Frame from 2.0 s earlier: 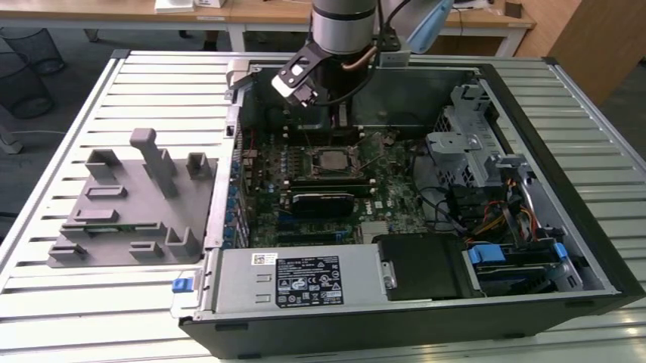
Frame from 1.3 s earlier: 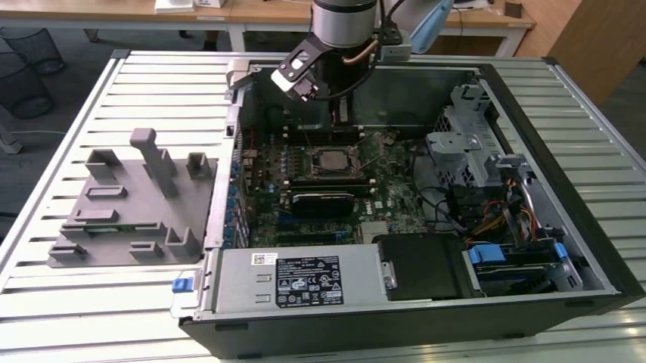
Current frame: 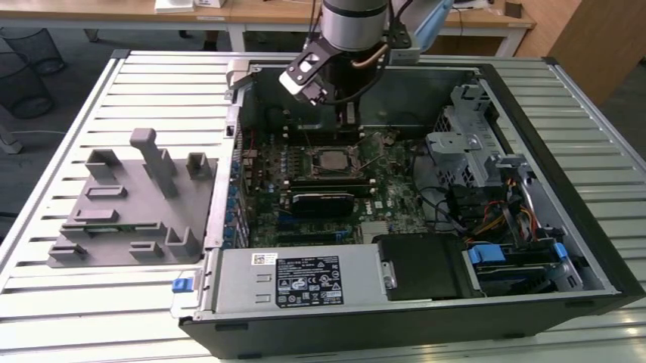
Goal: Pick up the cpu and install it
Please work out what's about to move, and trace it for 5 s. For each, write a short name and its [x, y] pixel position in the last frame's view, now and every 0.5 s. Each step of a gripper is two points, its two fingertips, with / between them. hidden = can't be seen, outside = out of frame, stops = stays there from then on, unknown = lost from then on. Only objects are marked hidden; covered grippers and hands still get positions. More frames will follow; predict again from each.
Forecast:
gripper: [342, 142]/[342, 142] [346, 142]/[346, 142] [348, 142]/[348, 142] [353, 142]/[352, 142] [352, 141]/[352, 141] [354, 140]/[354, 140] [357, 140]/[357, 140] [359, 141]/[359, 140] [361, 141]/[361, 141] stops

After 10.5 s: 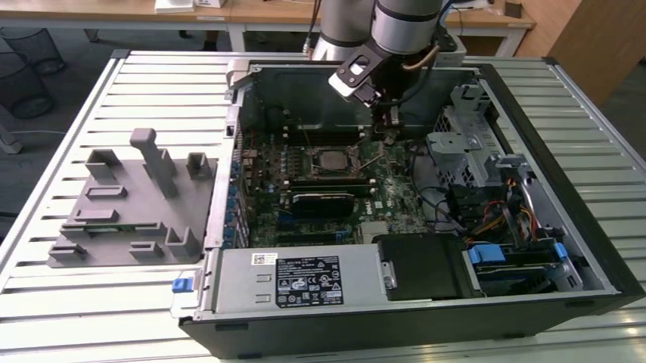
gripper: [375, 143]/[375, 143] [376, 143]/[376, 143] [378, 143]/[378, 143] [380, 143]/[380, 143] [383, 143]/[383, 143] [387, 143]/[387, 142] [390, 142]/[390, 142] [392, 143]/[392, 143] stops

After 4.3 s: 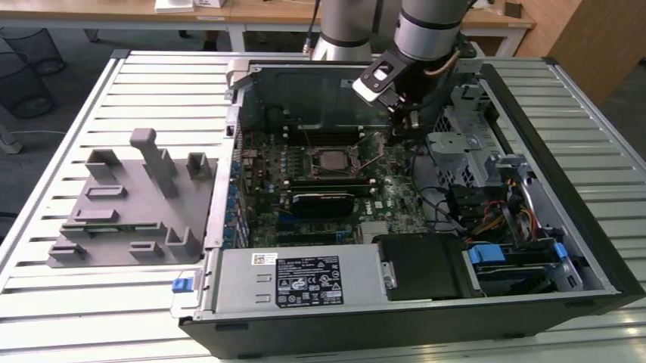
gripper: [392, 145]/[392, 145] [391, 147]/[391, 147] [390, 148]/[390, 148] [389, 148]/[389, 148] [388, 148]/[388, 148] [387, 148]/[387, 148] [386, 148]/[386, 148] [386, 148]/[385, 148] [382, 148]/[382, 148] [378, 148]/[377, 148] [376, 148]/[376, 148]

